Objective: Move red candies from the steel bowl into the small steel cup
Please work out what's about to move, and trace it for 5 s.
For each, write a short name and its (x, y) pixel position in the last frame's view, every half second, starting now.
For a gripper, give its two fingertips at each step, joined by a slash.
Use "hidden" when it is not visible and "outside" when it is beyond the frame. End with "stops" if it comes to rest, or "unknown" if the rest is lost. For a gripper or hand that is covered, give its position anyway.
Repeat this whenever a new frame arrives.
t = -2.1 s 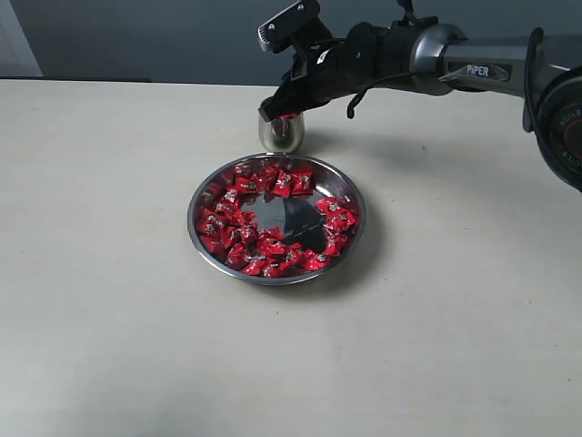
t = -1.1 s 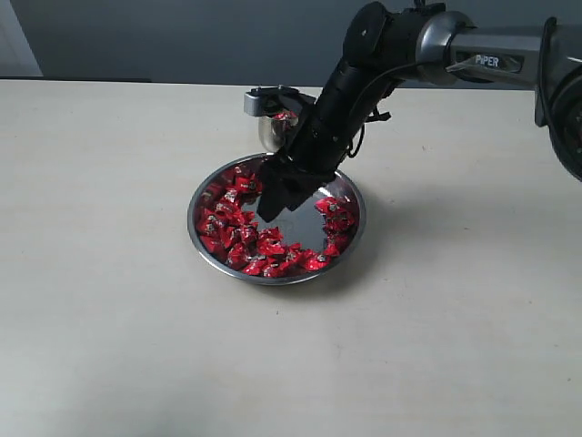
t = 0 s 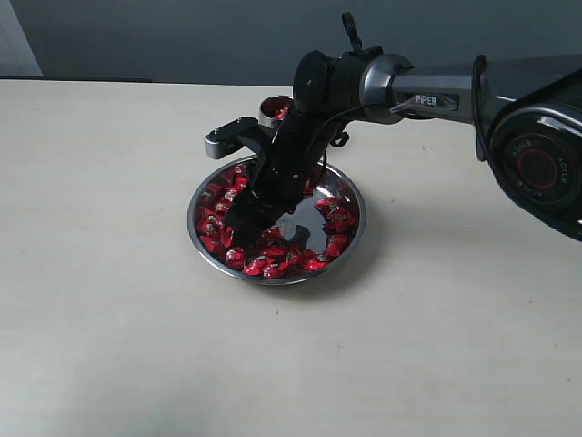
robot's right gripper: (233, 246)/(257, 228) (243, 237)/(251, 231) (254, 145)/(261, 137) (275, 78)/(284, 72) (279, 89)/(289, 84) (276, 90)/(291, 83) (275, 80)/(291, 73) (275, 79)/(291, 73) (279, 88)/(288, 84) (268, 91)/(298, 78) (269, 115)/(298, 102)

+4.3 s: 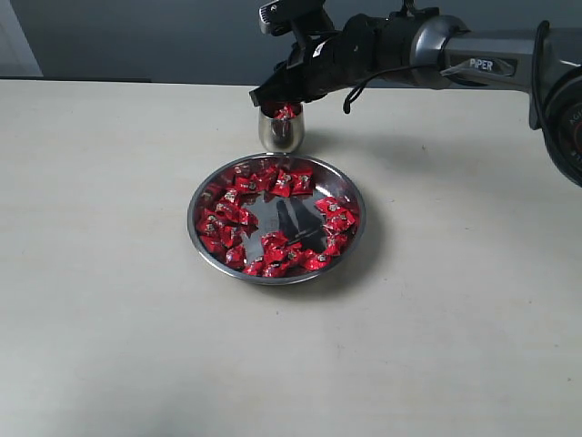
robot's right gripper: (274, 89)/(293, 81) (268, 97)/(298, 84) (270, 150)/(299, 139) (260, 231)/(288, 219) (242, 228)/(269, 209) (249, 251)/(275, 233) (256, 241)/(267, 233) (275, 151)/(286, 143) (297, 93)/(310, 89) (292, 85)/(303, 79) (280, 88)/(290, 81)

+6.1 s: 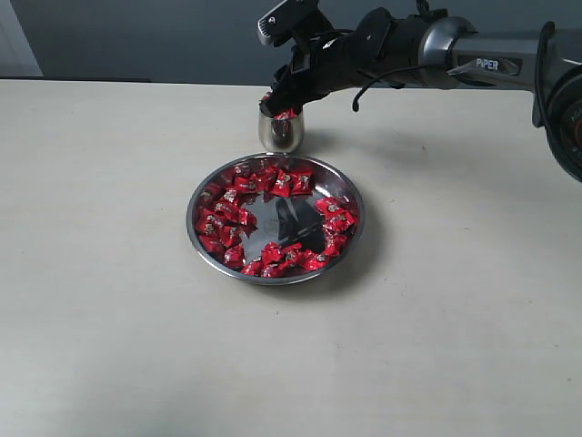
red wrapped candy: (272, 253) (272, 253) (272, 253) (272, 253) (270, 254) (267, 256) (266, 253) (266, 254) (267, 253) hidden (313, 97)
robot's right gripper: (274, 90)/(294, 75) (273, 89)/(293, 75) (251, 111)/(270, 96) (256, 177)/(268, 162) (262, 234)/(274, 216) (265, 251)/(276, 236) (269, 233)/(269, 233) (256, 250)/(269, 231) (261, 252)/(264, 248) (257, 218)/(258, 218) (283, 127)/(284, 127)

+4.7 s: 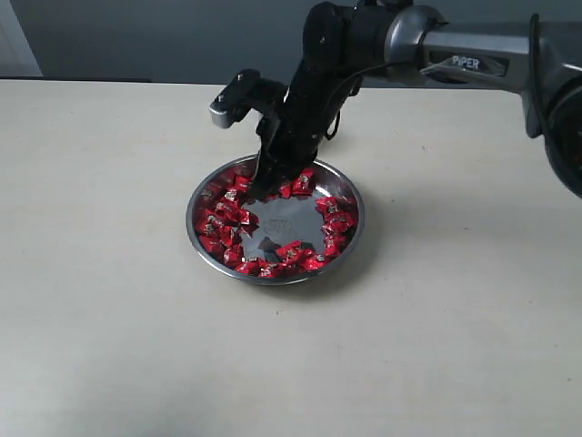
red wrapped candy: hidden (313, 97) (289, 41) (278, 76) (278, 90) (277, 104) (279, 103) (280, 103) (280, 103) (280, 103) hidden
robot's right gripper: (263, 191)/(263, 190) (305, 92)/(305, 91) (291, 39)/(292, 39) (281, 74)/(282, 74) (279, 93)/(287, 87) (275, 98)/(283, 92) (275, 98)/(283, 92) (272, 50)/(281, 43) (299, 145)/(306, 139) (279, 228)/(291, 212) (281, 224)/(300, 210)

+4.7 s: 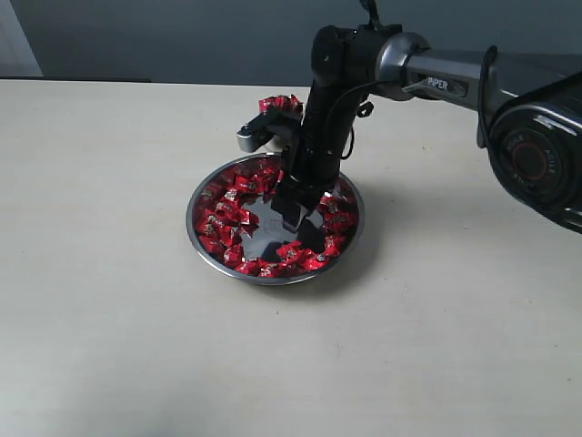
red wrapped candy: (290, 251) (290, 251) (290, 251) (294, 253) (298, 254) (296, 220) (285, 121) hidden hidden hidden hidden
robot's right gripper: (285, 233)/(299, 216) (278, 212)/(299, 199) (277, 243)/(298, 230) (276, 262)/(296, 246) (290, 254)/(293, 252) (284, 220)/(284, 220) (275, 115)/(276, 114) (291, 58)/(291, 58) (287, 86)/(287, 86) (275, 94)/(275, 94) (269, 97)/(281, 92)

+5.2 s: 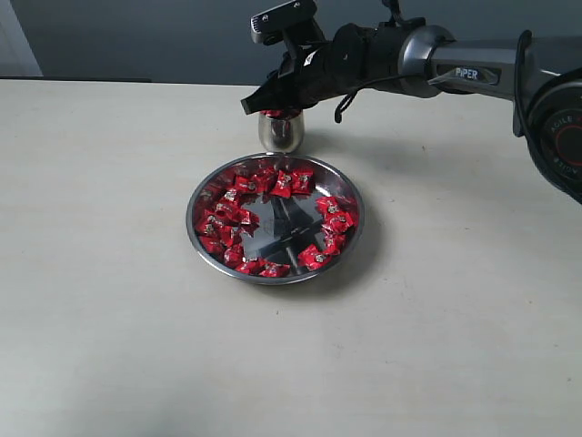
red wrapped candy: (314, 259) (314, 259) (314, 259) (314, 259) (314, 259) (314, 259) (314, 259) (315, 259) (318, 260) (303, 207) (289, 162)
robot's right gripper: (269, 97)/(282, 92) (266, 56)/(280, 50) (288, 68)/(288, 68) (273, 198)/(281, 192) (291, 234)/(312, 218) (291, 242)/(314, 228) (283, 255)/(307, 239) (288, 255)/(313, 239) (299, 264)/(317, 252) (297, 221)/(297, 221) (271, 127)/(272, 127)

